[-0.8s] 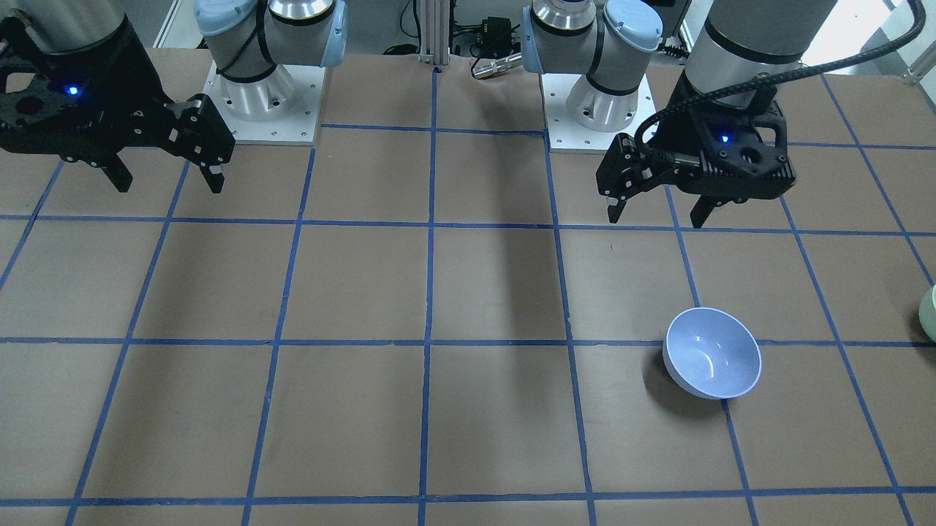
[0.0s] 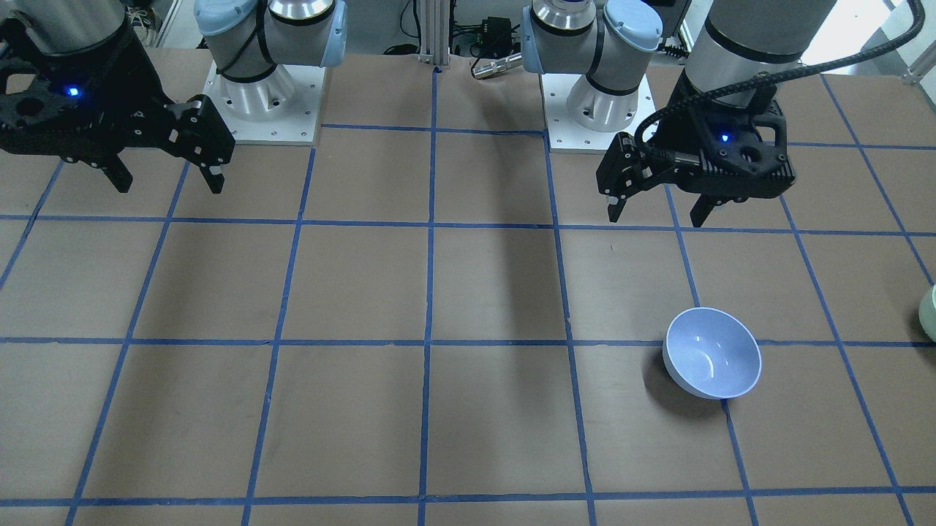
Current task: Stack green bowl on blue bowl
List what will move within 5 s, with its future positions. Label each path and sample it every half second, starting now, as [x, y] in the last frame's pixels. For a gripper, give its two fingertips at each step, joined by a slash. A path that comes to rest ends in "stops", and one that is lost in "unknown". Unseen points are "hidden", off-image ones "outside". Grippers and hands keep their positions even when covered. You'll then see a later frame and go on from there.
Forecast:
robot's left gripper: [689, 222]/[615, 217] [738, 214]/[663, 205] [858, 210]/[787, 189] outside/[894, 190] outside outside outside/[928, 270] outside/[925, 280] [935, 304]/[929, 293] [935, 301]/[932, 293] outside

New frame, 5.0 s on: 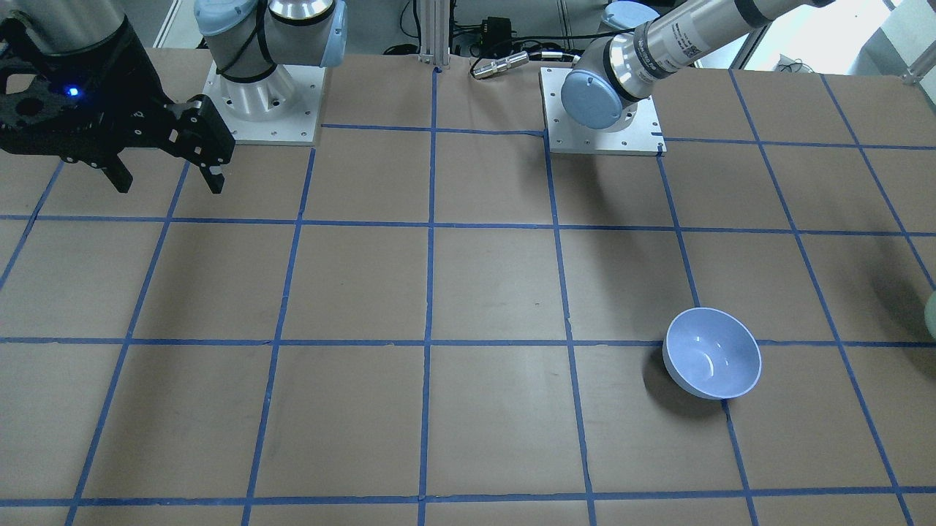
green bowl: [935, 314] [935, 330] [877, 338] [811, 346] [746, 354] [731, 353] [726, 352] [722, 350] stops
robot's left gripper: outside outside [834, 307]/[833, 304] [726, 306]/[726, 303] [713, 314]/[713, 311] [721, 309]/[721, 306] [717, 311]/[716, 308] [716, 315]/[711, 304] [749, 304]/[723, 264] [775, 241]/[725, 201] [696, 211]/[627, 184]

